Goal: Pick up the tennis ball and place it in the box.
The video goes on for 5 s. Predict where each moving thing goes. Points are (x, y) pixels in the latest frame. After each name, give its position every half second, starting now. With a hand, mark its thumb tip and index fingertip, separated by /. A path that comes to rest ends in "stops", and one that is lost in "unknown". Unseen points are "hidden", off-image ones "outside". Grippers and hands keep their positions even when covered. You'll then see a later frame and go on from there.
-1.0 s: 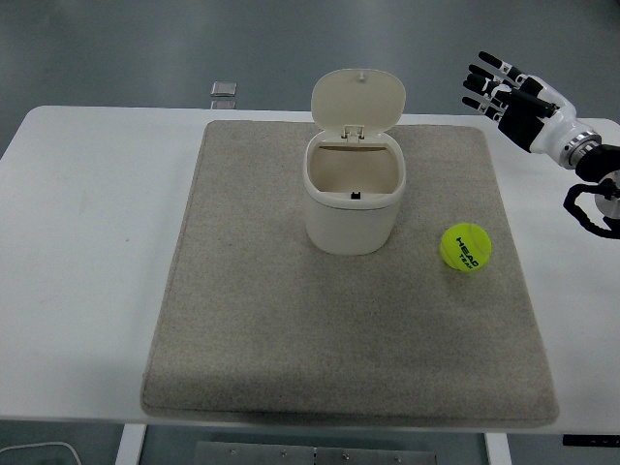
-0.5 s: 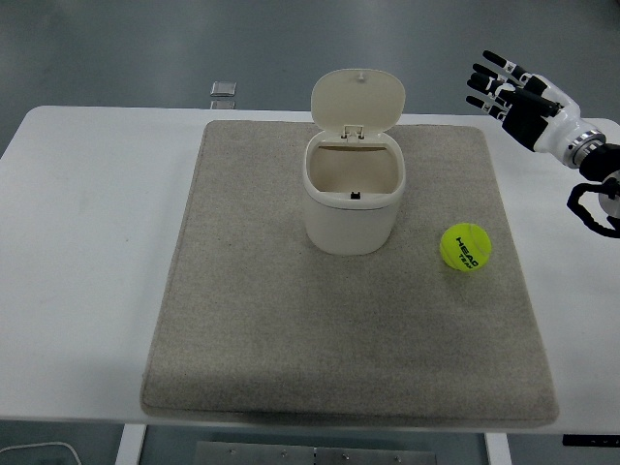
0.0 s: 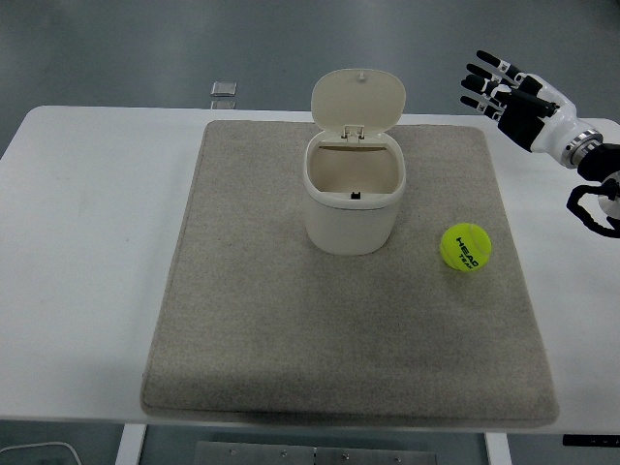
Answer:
yellow tennis ball: (466, 247) (466, 247) (466, 247) (466, 247) (466, 247) (466, 247) (466, 247) (466, 247) (466, 247) (463, 244) (453, 221)
black and white robot hand: (486, 91)/(478, 53) (485, 89)/(473, 47) (476, 104)/(479, 62) (485, 147)/(477, 92) (502, 197)/(474, 132) (488, 243)/(452, 179) (473, 266)/(439, 203) (466, 275)/(433, 216) (463, 275)/(434, 230) (459, 268)/(434, 231) (450, 249)/(422, 207)

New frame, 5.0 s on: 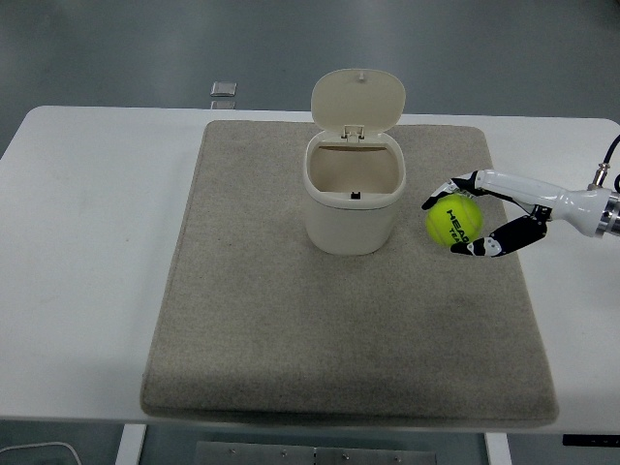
yellow tennis ball: (453, 221) (418, 159) (375, 152) (376, 148) (364, 170) (358, 184) stops
black and white robot hand: (450, 249)/(422, 207) (416, 191)/(382, 144) (372, 182)/(342, 138) (371, 177)/(343, 134) (368, 187)/(335, 129) (377, 189)/(340, 124) (406, 175)/(376, 103) (445, 137)/(435, 80) (473, 117)/(466, 76) (479, 118)/(464, 80) (475, 122)/(456, 82)

